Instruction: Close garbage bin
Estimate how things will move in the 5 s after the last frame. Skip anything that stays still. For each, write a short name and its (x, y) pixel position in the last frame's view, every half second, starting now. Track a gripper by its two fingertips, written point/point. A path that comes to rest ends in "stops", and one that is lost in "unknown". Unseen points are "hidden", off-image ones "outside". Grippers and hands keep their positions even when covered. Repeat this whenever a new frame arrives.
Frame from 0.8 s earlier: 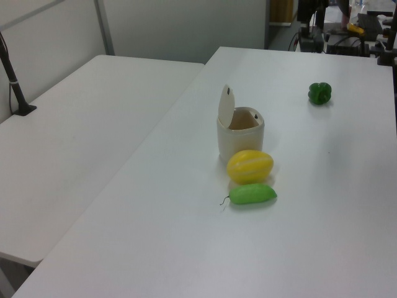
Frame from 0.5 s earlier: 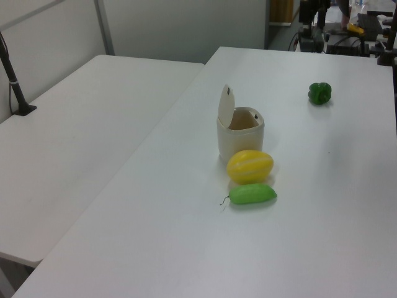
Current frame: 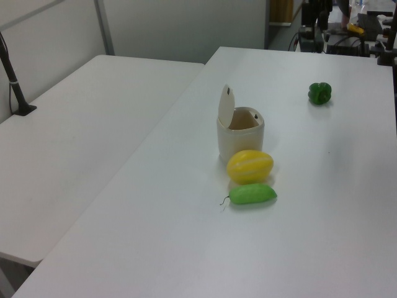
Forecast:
white garbage bin lid: (226, 107) (226, 107) (226, 107) (226, 107) (226, 107) (226, 107) (226, 107) (226, 107) (229, 107) (236, 112) (240, 116)
gripper: (324, 30)/(311, 39) (323, 31)/(312, 41) (324, 38)/(318, 44) (319, 43)/(319, 43) (297, 43)/(297, 44) (255, 45)/(256, 45) (226, 65)/(226, 66) (219, 83)/(219, 84) (226, 93)/(226, 94) (240, 99)/(240, 100) (246, 109)/(246, 110)

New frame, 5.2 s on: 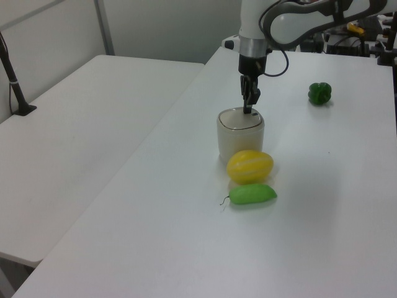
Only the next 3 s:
gripper: (246, 112)/(247, 113) (246, 113)/(247, 114) (246, 110)/(246, 111) (266, 78)/(267, 81) (306, 42)/(305, 48) (325, 27)/(315, 35) (329, 23)/(318, 32)

